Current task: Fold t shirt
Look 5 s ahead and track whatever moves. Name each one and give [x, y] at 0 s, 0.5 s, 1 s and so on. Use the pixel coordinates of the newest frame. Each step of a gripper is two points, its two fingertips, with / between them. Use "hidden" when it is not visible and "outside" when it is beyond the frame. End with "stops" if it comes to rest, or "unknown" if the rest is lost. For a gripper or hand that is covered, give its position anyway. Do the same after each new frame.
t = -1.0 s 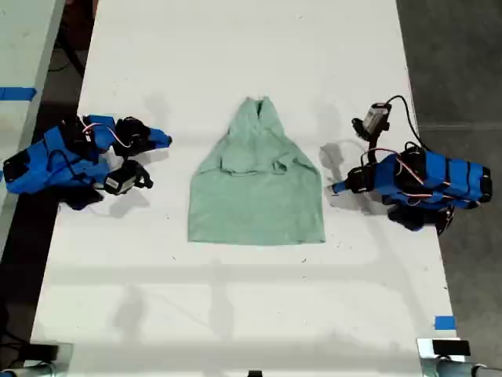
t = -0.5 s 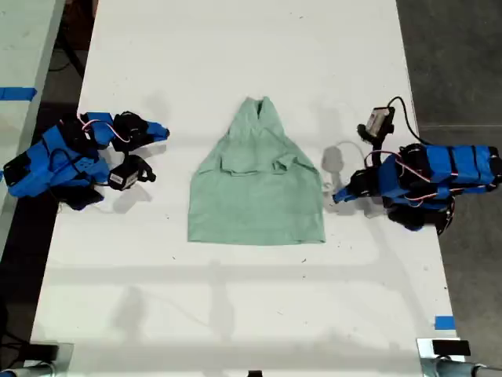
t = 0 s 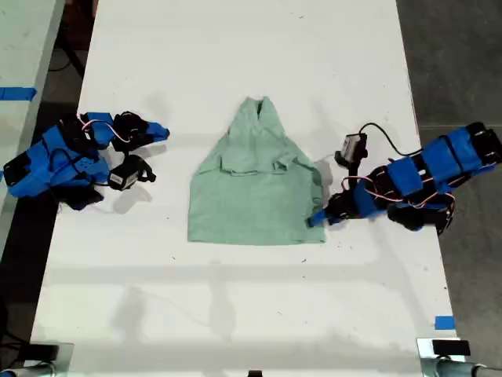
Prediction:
light green t-shirt: [256, 181] [261, 181] [253, 182] [245, 184] stops
robot's right gripper: [329, 222]/[316, 221] [327, 219]/[326, 219] [305, 208]/[303, 208] [261, 220]/[256, 222] [268, 215]/[255, 222] [333, 192]/[329, 193] [335, 195]/[334, 195] stops

